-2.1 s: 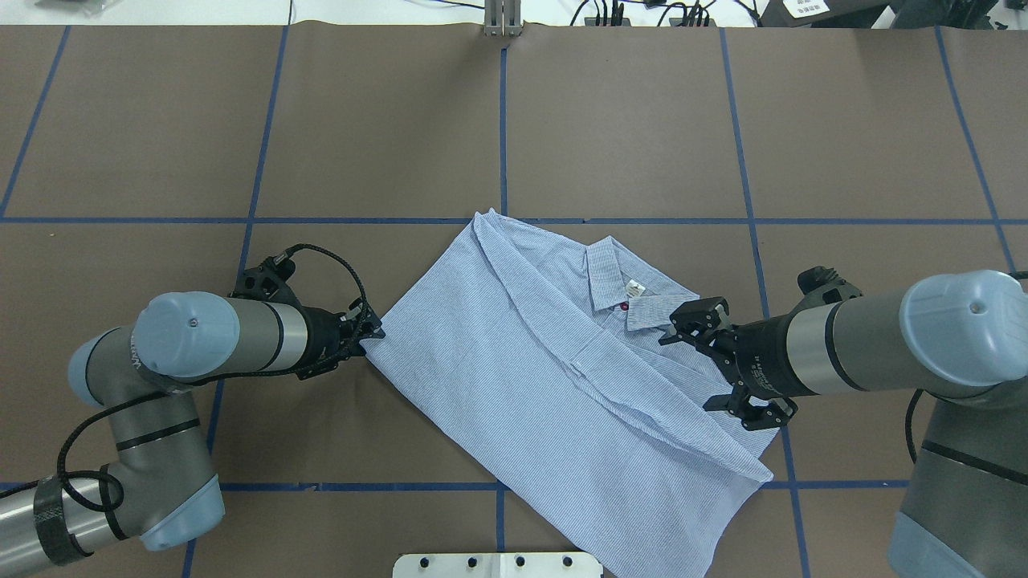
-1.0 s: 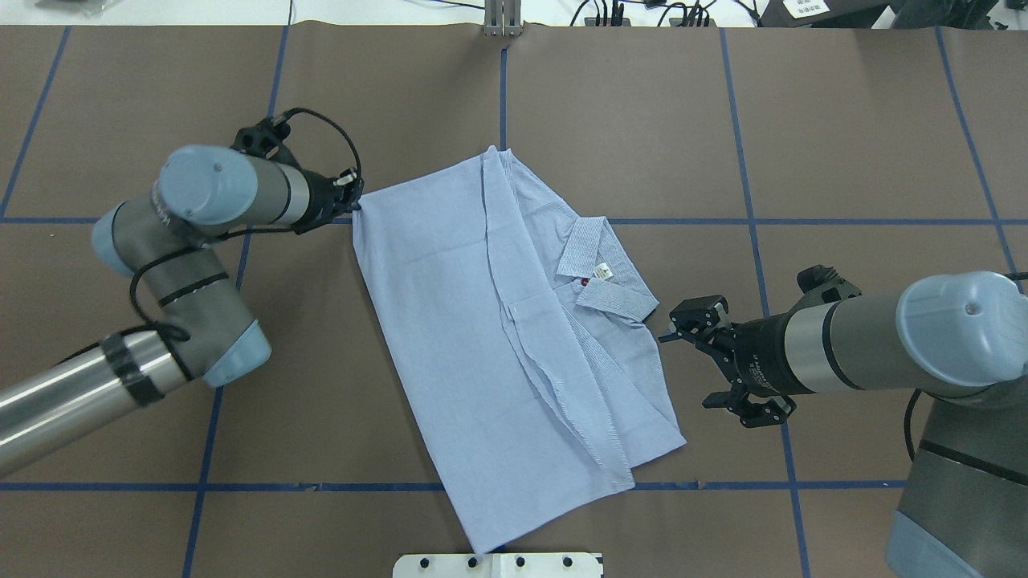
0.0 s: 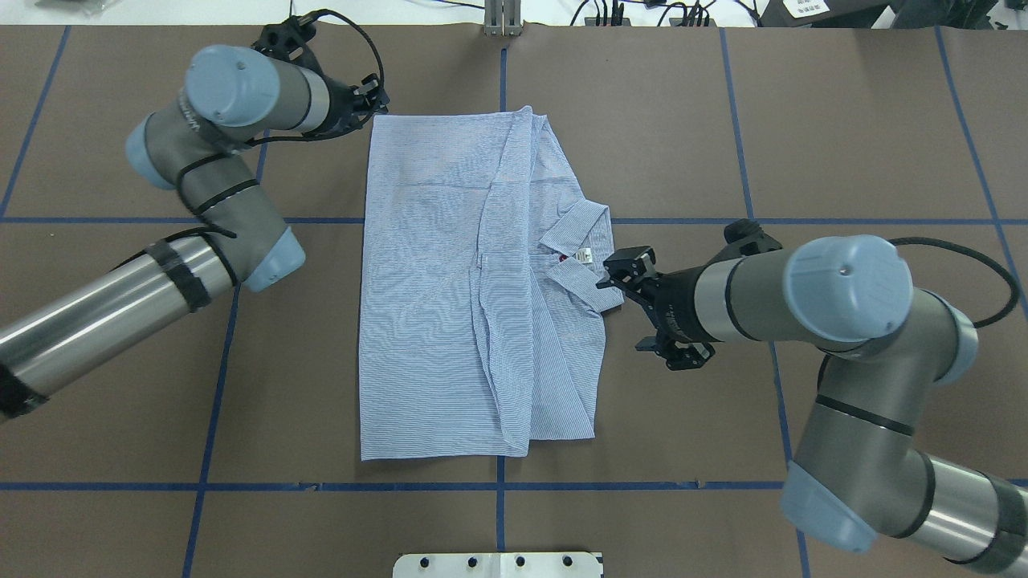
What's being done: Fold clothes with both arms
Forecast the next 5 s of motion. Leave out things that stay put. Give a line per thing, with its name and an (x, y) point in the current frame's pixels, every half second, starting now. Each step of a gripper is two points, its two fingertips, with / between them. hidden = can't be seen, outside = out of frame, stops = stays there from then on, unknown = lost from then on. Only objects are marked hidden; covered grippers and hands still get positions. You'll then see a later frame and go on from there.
robot's left gripper: (359, 122)/(380, 109) (263, 149)/(311, 131) (195, 153)/(245, 138) (177, 156)/(227, 142) (175, 158)/(225, 144) (174, 159)/(224, 144) (176, 158)/(225, 143) (178, 154)/(228, 139) (180, 151)/(230, 136) stops
robot's right gripper: (601, 287)/(638, 343) (538, 333)/(598, 362) (491, 372)/(554, 369) (488, 384)/(546, 365) (487, 401)/(544, 378) (498, 403)/(553, 380) (551, 398)/(607, 373) (611, 414)/(671, 391) (607, 402)/(671, 386) (561, 387)/(622, 414) (560, 385)/(595, 437)

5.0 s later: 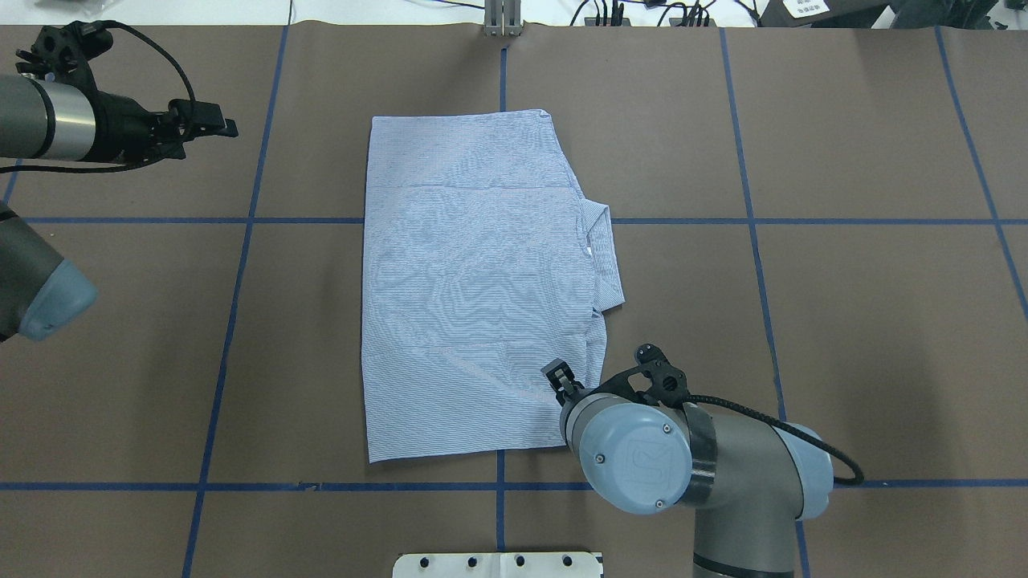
robot's left gripper: (186, 149)/(234, 130) (186, 149)/(234, 130) (185, 149)/(234, 129) (186, 148)/(235, 128) (187, 148)/(235, 128) (210, 166)/(255, 137) (307, 296)/(347, 258) (328, 401)/(362, 354) (362, 467)/(391, 420) (382, 495)/(407, 454) (386, 494)/(407, 460)
robot's right gripper: (559, 384)/(595, 436) (567, 399)/(597, 450) (563, 401)/(591, 450) (563, 404)/(581, 435) (571, 416)/(572, 418) (579, 414)/(580, 417) (588, 414)/(589, 416) stops

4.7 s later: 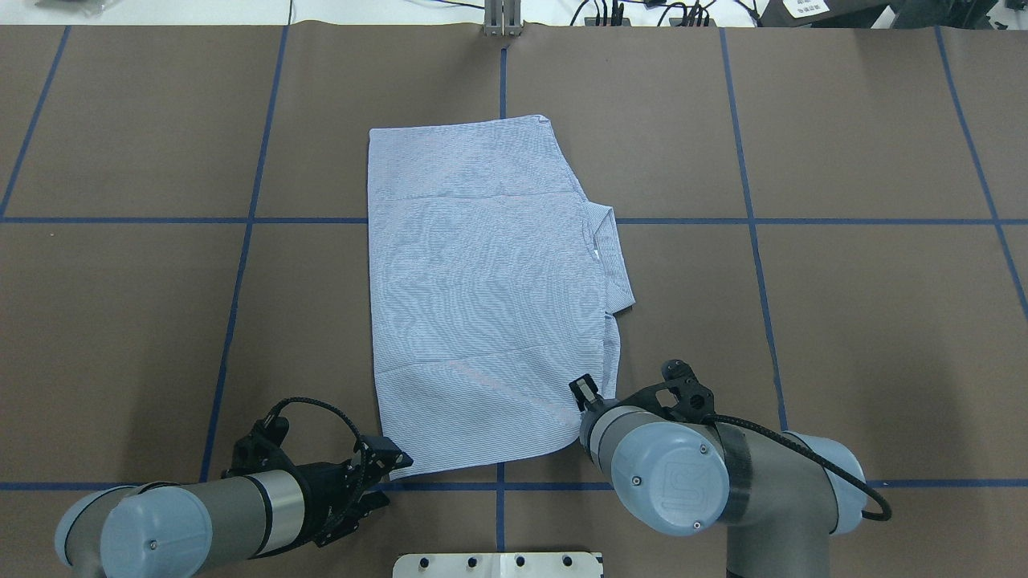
light blue striped shirt: (488, 299) (488, 299) (488, 299) (491, 304) (494, 309) (497, 316) (504, 334) (506, 329) (506, 316) (503, 302) (503, 290)
robot's left gripper: (385, 495)/(408, 458) (387, 492)/(406, 462) (392, 483)/(403, 464) (400, 468)/(400, 468) (401, 461)/(401, 461) (380, 462)/(381, 462) (374, 466)/(374, 466) (374, 465)/(374, 465) (386, 375)/(387, 374) (390, 276)/(390, 276) (389, 229)/(389, 229)
robot's right gripper: (590, 415)/(591, 417) (589, 415)/(591, 417) (589, 415)/(591, 417) (590, 415)/(591, 417) (592, 412)/(593, 415) (615, 425)/(616, 428) (636, 437)/(638, 439) (639, 444)/(640, 446) (620, 345)/(621, 348) (590, 246)/(591, 248) (567, 203)/(568, 205)

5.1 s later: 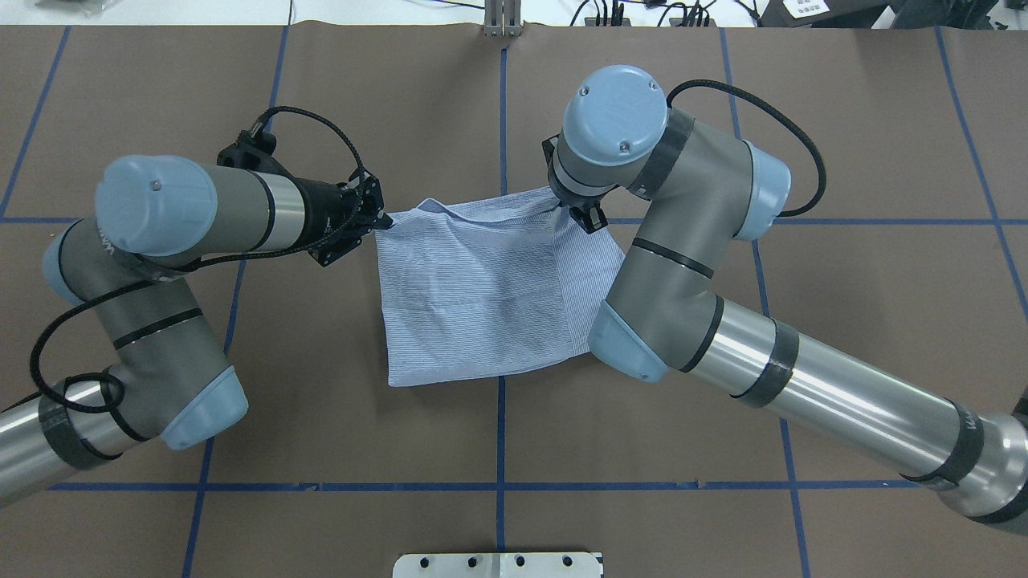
light blue striped shirt: (503, 287) (501, 273) (501, 266) stops
robot's left gripper: (386, 221)/(387, 221) (385, 193)/(385, 193) (364, 194)/(381, 175) (310, 175)/(354, 144) (181, 159)/(232, 155) (11, 126)/(64, 148) outside outside outside outside outside
robot's right gripper: (565, 199)/(566, 201) (552, 177)/(553, 178) (550, 145)/(565, 168) (612, 89)/(652, 130) (771, 78)/(825, 99) (955, 91)/(1013, 97) outside outside outside outside outside

